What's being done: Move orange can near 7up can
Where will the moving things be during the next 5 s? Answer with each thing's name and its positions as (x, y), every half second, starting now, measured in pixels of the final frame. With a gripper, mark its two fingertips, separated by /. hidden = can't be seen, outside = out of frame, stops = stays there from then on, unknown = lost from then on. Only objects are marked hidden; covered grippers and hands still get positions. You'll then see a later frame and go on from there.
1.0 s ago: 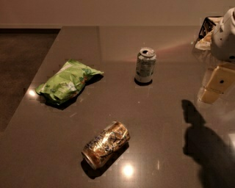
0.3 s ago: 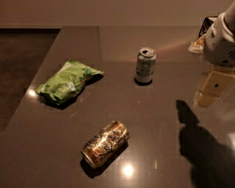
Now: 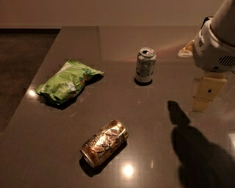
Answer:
orange can: (105, 143) (105, 144) (105, 143) (105, 143) (105, 143) (105, 144) (105, 144) (105, 144) (105, 144) (116, 134) (133, 116)
robot gripper: (178, 55)/(195, 115) (166, 60)/(192, 119) (158, 60)/(189, 117) (149, 67)/(181, 124) (134, 79)/(169, 136) (118, 94)/(155, 152) (103, 106)/(140, 161) (102, 115)/(130, 158) (107, 129)/(120, 149) (118, 120)/(131, 140) (138, 104)/(146, 125)

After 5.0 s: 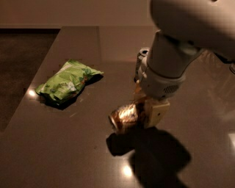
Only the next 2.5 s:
orange can: (133, 116) (145, 97) (150, 89) (152, 86) stops
robot gripper: (138, 104)/(146, 125) (151, 88)/(156, 107) (157, 81)/(159, 99) (159, 79)/(160, 96) (159, 78)/(160, 96) (160, 66)/(163, 103)

